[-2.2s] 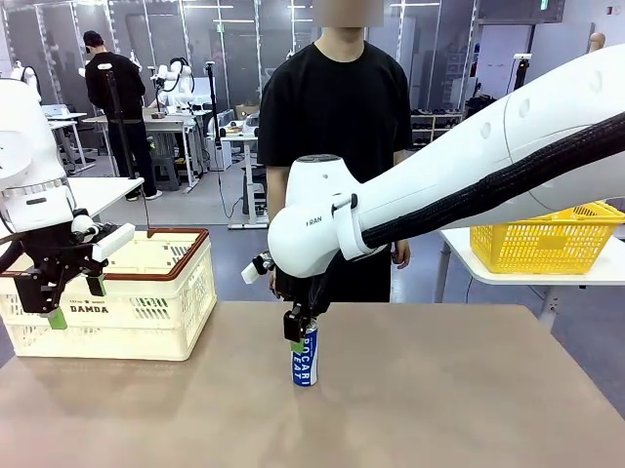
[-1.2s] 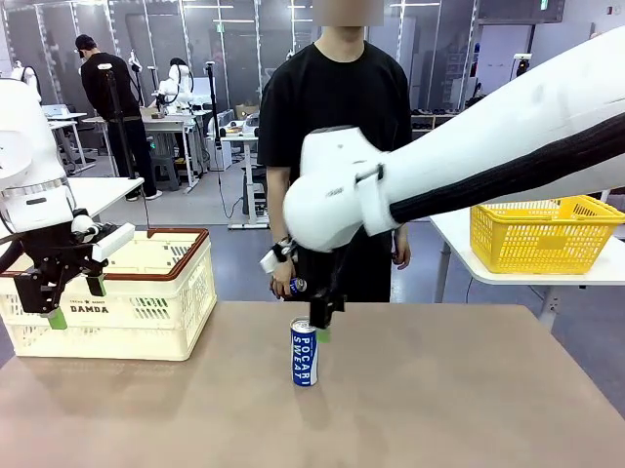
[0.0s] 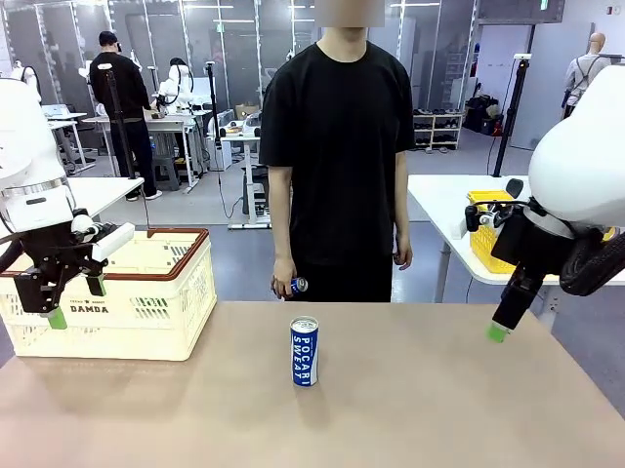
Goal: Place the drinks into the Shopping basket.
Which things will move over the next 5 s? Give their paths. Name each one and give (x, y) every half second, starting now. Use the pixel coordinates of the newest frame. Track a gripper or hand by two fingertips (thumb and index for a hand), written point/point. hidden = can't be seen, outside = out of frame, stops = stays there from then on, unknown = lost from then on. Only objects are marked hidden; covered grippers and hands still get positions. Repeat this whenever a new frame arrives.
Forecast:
blue Pocari Sweat can: (292, 285) (290, 284) (280, 282) hidden (256, 279) (254, 281) hidden hidden (234, 282) stops
hand on the left: (295, 280)/(289, 296) (294, 279)/(287, 295) (284, 275)/(276, 292) (266, 273)/(258, 291) (259, 275)/(251, 292) (253, 276)/(245, 292) (244, 275)/(235, 292) (237, 275)/(229, 293) stops
hand on the right: (400, 262)/(401, 270) (399, 262)/(400, 270) (393, 263)/(394, 271) (379, 262)/(380, 270) (369, 261)/(370, 269) (361, 259)/(362, 267) (352, 257)/(354, 265) (346, 255)/(348, 263) stops
robot's left gripper: (59, 328)/(98, 296) (61, 328)/(99, 296) (150, 328)/(178, 293) (271, 326)/(289, 294) (286, 324)/(304, 294) (289, 333)/(308, 304) (292, 336)/(312, 308) (295, 343)/(314, 316) (295, 349)/(314, 323) (297, 354)/(311, 335) (302, 350)/(307, 344)

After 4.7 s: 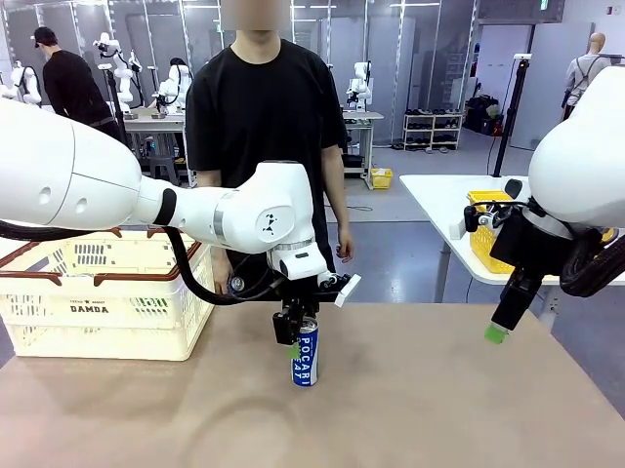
blue Pocari Sweat can: (305, 352) (304, 354) (293, 342) (250, 279) (224, 254) (204, 241) (184, 228) (145, 209) (123, 206) (113, 217) (105, 237)
robot's left gripper: (299, 353)/(309, 340) (304, 349)/(306, 346) (290, 348)/(303, 333) (240, 278)/(257, 264) (213, 244)/(231, 230) (213, 247)/(232, 233) (189, 237)/(206, 223) (130, 203)/(143, 190) (117, 207)/(129, 195) (105, 216)/(116, 203) (96, 237)/(106, 224)

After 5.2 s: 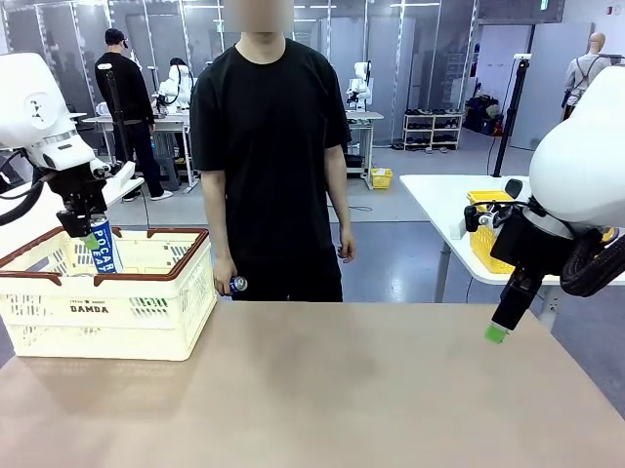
blue Pocari Sweat can: (103, 247) (103, 257) (103, 267) (107, 281) (110, 293) hidden hidden hidden hidden hidden hidden
blue Pocari Sweat can: (234, 283) (244, 283) (254, 283) (265, 284) (274, 285) (272, 286) (271, 288) (272, 293) (273, 297) (274, 298) (294, 280)
hand on the left: (237, 276)/(228, 294) (249, 276)/(238, 293) (260, 276)/(247, 292) (273, 277)/(258, 292) (283, 279)/(267, 293) (280, 280)/(264, 294) (278, 283)/(263, 296) (279, 287)/(265, 300) (280, 291)/(267, 303) (282, 291)/(267, 305) (299, 271)/(290, 290)
hand on the right: (344, 255)/(346, 262) (356, 258)/(357, 265) (369, 261)/(369, 268) (382, 265)/(382, 273) (392, 268)/(393, 277) (388, 268)/(389, 276) (385, 267)/(386, 275) stops
robot's left gripper: (94, 247)/(104, 233) (94, 248)/(105, 235) (95, 264)/(105, 251) (98, 283)/(109, 271) (103, 295)/(113, 284) (106, 302)/(116, 290) (104, 300)/(121, 284) (100, 284)/(119, 268) (91, 263)/(111, 248) stops

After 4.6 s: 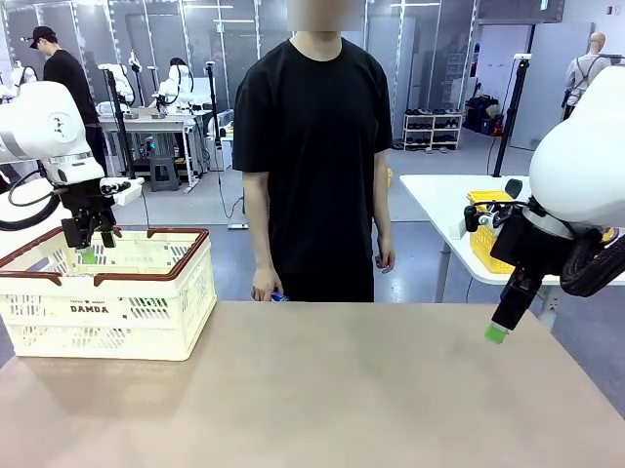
blue Pocari Sweat can: (274, 298) (299, 276) (311, 330) (305, 362) stops
hand on the left: (282, 292)/(268, 305) (303, 266)/(296, 287) (317, 319)/(305, 343) (318, 350)/(298, 373) (328, 291)/(323, 299) (301, 290)/(295, 296) (287, 283)/(283, 291) (262, 277)/(258, 285) (242, 278)/(238, 286) (224, 277)/(220, 284) (222, 276)/(218, 284)
hand on the right: (383, 265)/(384, 273) (382, 267)/(383, 275) (377, 259)/(379, 266) (372, 254)/(373, 260) (384, 254)/(385, 261) (385, 255)/(386, 263) (381, 261)/(382, 268) (368, 267)/(368, 274) (350, 265)/(351, 272) (335, 262)/(334, 269) (332, 258)/(332, 266)
robot's left gripper: (90, 262)/(110, 247) (90, 262)/(110, 247) (91, 235)/(114, 219) (73, 240)/(105, 225) (62, 285)/(107, 267) (62, 286)/(107, 268) (136, 264)/(181, 247) (239, 279)/(283, 267) (259, 295)/(297, 281) (265, 298)/(301, 283) (267, 300)/(303, 284)

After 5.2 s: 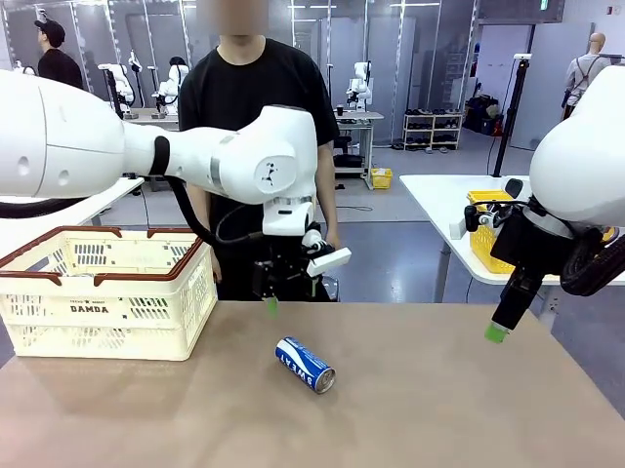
blue Pocari Sweat can: (305, 366) (305, 366) (303, 366) (298, 370) (298, 370) (301, 369) (303, 369) (309, 336) (313, 268) (316, 255) (301, 252)
robot's left gripper: (274, 309)/(310, 293) (286, 346)/(318, 326) (282, 371)/(313, 347) (283, 381)/(313, 356) (290, 382)/(316, 358) (295, 384)/(315, 366) (305, 379)/(311, 374) (305, 366)/(324, 351) (308, 280)/(330, 268) (309, 270)/(330, 259) (305, 271)/(326, 260)

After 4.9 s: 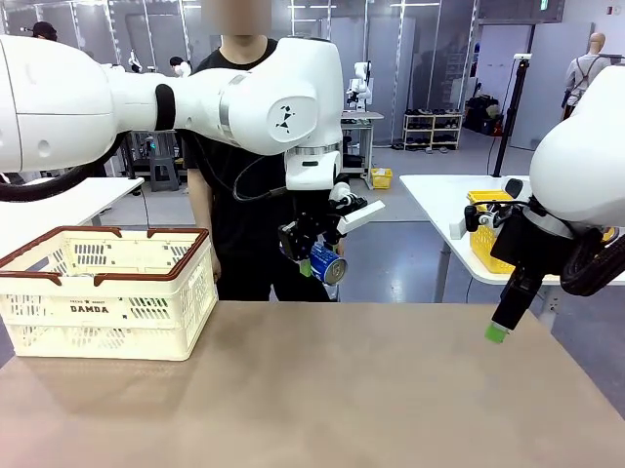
blue Pocari Sweat can: (316, 257) (239, 229) (171, 207) (140, 211) (132, 214) (140, 232) (144, 248) (146, 265) (150, 281) (154, 296) hidden
robot's left gripper: (308, 271)/(330, 260) (253, 245)/(271, 232) (160, 223)/(174, 210) (138, 224)/(148, 209) (139, 227)/(149, 212) (143, 241)/(154, 227) (148, 263)/(157, 249) (152, 279)/(160, 264) (153, 286)/(161, 272) (157, 296)/(165, 282) (157, 306)/(165, 292)

